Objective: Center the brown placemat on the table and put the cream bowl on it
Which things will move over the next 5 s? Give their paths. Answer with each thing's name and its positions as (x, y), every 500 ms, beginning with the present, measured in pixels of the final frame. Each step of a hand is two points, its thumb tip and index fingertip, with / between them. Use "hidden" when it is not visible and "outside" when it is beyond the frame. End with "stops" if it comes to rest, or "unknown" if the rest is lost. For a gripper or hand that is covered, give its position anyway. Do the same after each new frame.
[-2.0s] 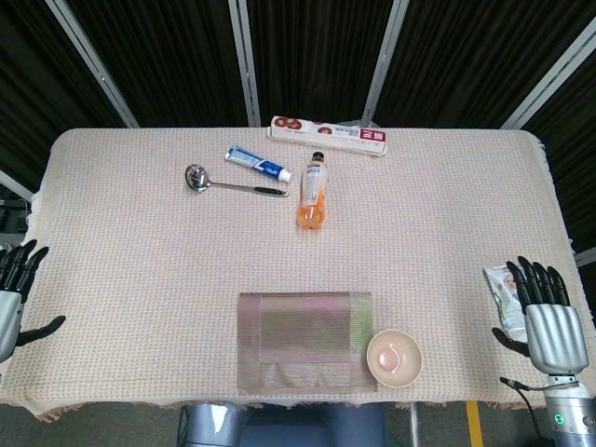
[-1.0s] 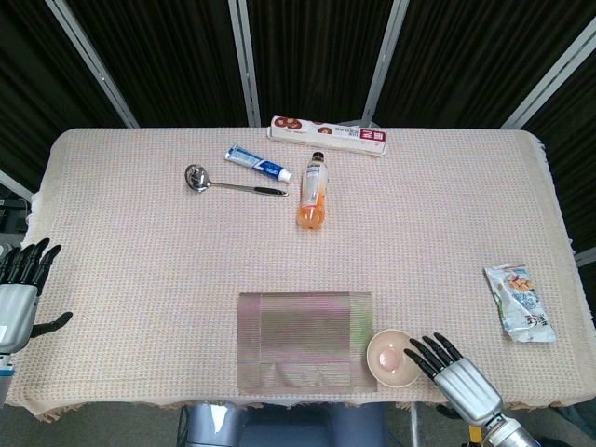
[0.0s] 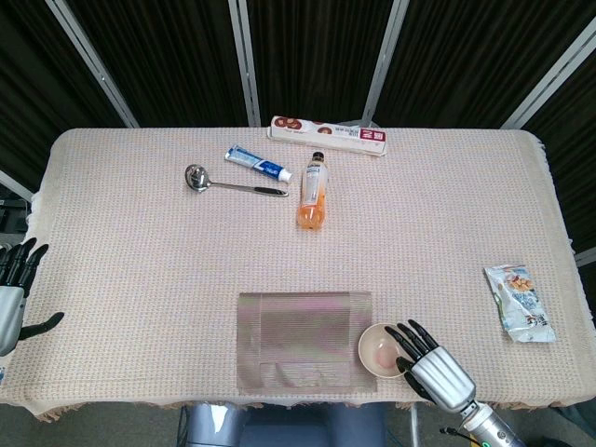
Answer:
cream bowl: (386, 351) (407, 321) (425, 272) (439, 225) (438, 243) (439, 233) stops
left robot hand: (62, 314)/(48, 245) (62, 313)/(46, 244) (60, 312)/(44, 243) (58, 310)/(41, 242) (57, 308)/(40, 240) (78, 318)/(70, 250) (179, 327)/(209, 281) (227, 334)/(260, 309) (234, 356)/(262, 339) (232, 377)/(256, 364) (234, 385)/(255, 374)
right robot hand: (406, 374)/(400, 367) (432, 330)/(425, 325) (450, 276)/(444, 271) (458, 223)/(454, 216) (451, 250)/(452, 191) (470, 293)/(481, 226) (486, 319)/(506, 252) (492, 316)/(513, 250) stops

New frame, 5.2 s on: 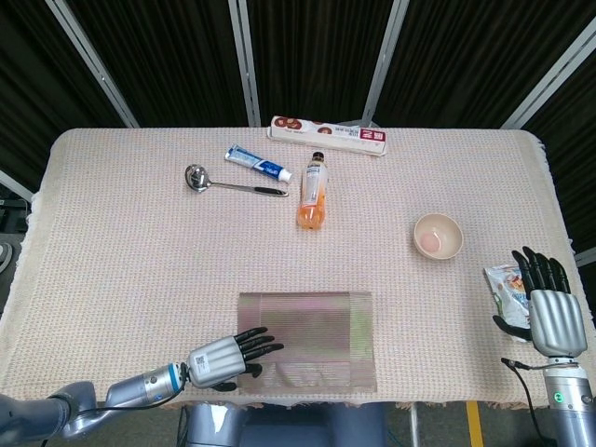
brown placemat: (305, 343) (309, 341) (312, 339) (313, 338) (315, 337) stops
left robot hand: (236, 386)/(256, 375) (241, 384)/(262, 373) (246, 381)/(265, 370) (248, 380)/(267, 369) (251, 378)/(271, 367) (254, 378)/(273, 367) (255, 379)/(274, 368) (261, 378)/(276, 371) (264, 372)/(275, 370) (265, 368)/(274, 368) (272, 340)/(277, 343)

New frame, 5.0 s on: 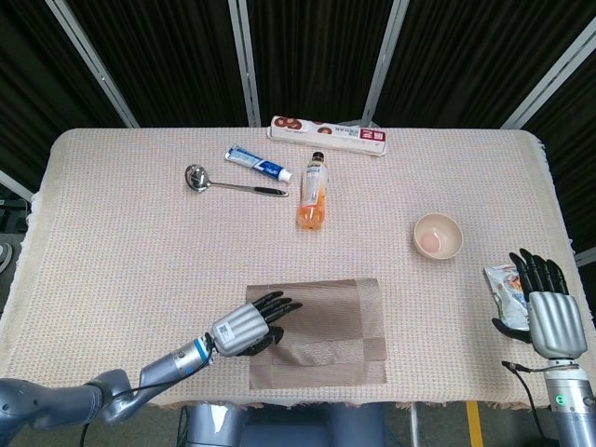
brown placemat: (316, 333) (312, 322) (288, 272) (276, 264) (276, 264) (276, 264) (276, 264) (275, 264) (275, 264) (274, 264) (278, 268)
left robot hand: (272, 340)/(277, 343) (257, 237)/(262, 236) (206, 210)/(202, 172) (162, 222)/(153, 160) (110, 252)/(98, 186) (82, 275)/(67, 208) (82, 281)/(67, 214) (84, 282)/(71, 215) stops
right robot hand: (493, 319)/(510, 253) (493, 319)/(510, 253) (490, 321)/(506, 254) (472, 326)/(478, 260) (419, 335)/(399, 282) (375, 345)/(341, 308) (361, 342)/(329, 312) (355, 337)/(325, 308) (349, 336)/(319, 306) (340, 328)/(318, 303) (336, 323)/(328, 314)

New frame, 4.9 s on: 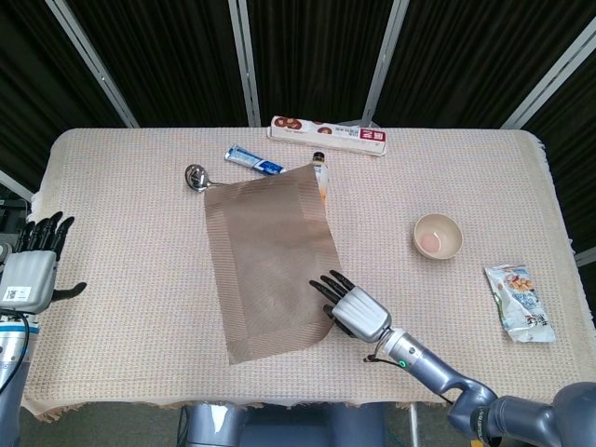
brown placemat: (277, 264) (285, 281) (340, 318) (349, 284) (349, 272) (350, 271) (350, 271) (350, 271) (358, 274) (365, 278) (369, 280)
left robot hand: (86, 284)/(74, 218) (87, 285)/(75, 219) (91, 287)/(82, 221) (93, 289)/(86, 223) (91, 290)/(84, 223) (110, 288)/(113, 224) (174, 266)/(200, 215) (230, 263)/(266, 222) (260, 269)/(294, 241) (270, 270)/(297, 252) (274, 272)/(293, 258)
right robot hand: (333, 319)/(325, 309) (346, 339)/(339, 332) (422, 357)/(413, 350) (416, 284)/(404, 274) (419, 248)/(389, 228) (474, 260)/(464, 202) (474, 310)/(492, 243) (478, 311)/(497, 245) stops

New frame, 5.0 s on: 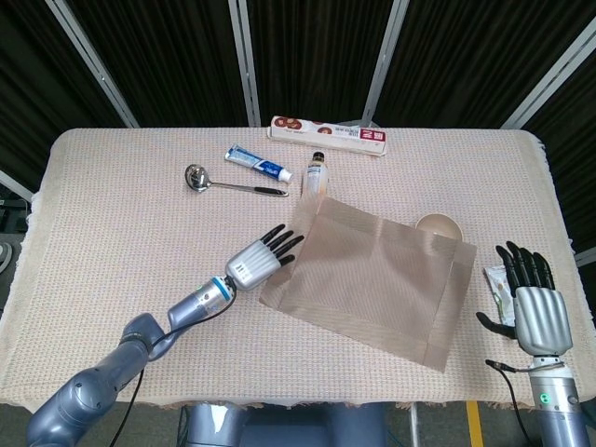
brown placemat: (369, 280) (371, 282) (369, 283) (355, 291) (330, 301) (303, 309) (283, 315) (276, 317) stops
left robot hand: (274, 272)/(293, 258) (277, 274)/(285, 268) (274, 277)/(281, 273) (258, 295)/(264, 292) (235, 312)/(240, 310) (206, 326)/(211, 325) (185, 337)/(190, 334) (172, 342)/(187, 321) (150, 337)/(177, 279) (110, 294)/(107, 228) (97, 289)/(89, 222)
right robot hand: (477, 314)/(496, 247) (477, 315)/(496, 247) (477, 315)/(497, 247) (473, 316)/(493, 248) (473, 318)/(492, 249) (473, 318)/(492, 250) (473, 319)/(492, 250) (472, 320)/(492, 251) (465, 320)/(480, 252) (444, 307)/(443, 247) (433, 275)/(430, 238)

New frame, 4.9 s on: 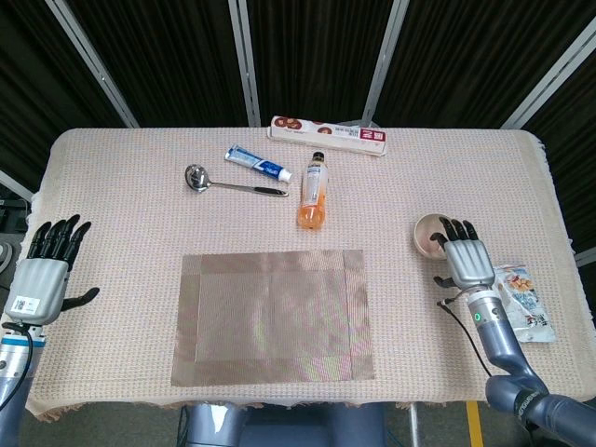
cream bowl: (438, 236) (436, 234) (421, 230) (388, 232) (329, 253) (271, 290) (259, 308) (264, 316) (274, 320) stops
left robot hand: (98, 290)/(90, 223) (96, 288)/(87, 221) (96, 288)/(87, 221) (97, 288)/(88, 221) (97, 288)/(90, 222) (94, 288)/(86, 222) (93, 288)/(84, 222) (94, 290)/(85, 223) (92, 292)/(84, 225) (81, 309)/(72, 244) (72, 317)/(60, 250)
right robot hand: (435, 278)/(432, 237) (428, 263)/(425, 240) (425, 254)/(422, 244) (401, 257)/(397, 247) (351, 275)/(346, 265) (296, 303)/(287, 295) (281, 318)/(272, 311) (300, 320)/(282, 303) (348, 310)/(310, 269) (465, 305)/(472, 238) (498, 319)/(521, 253)

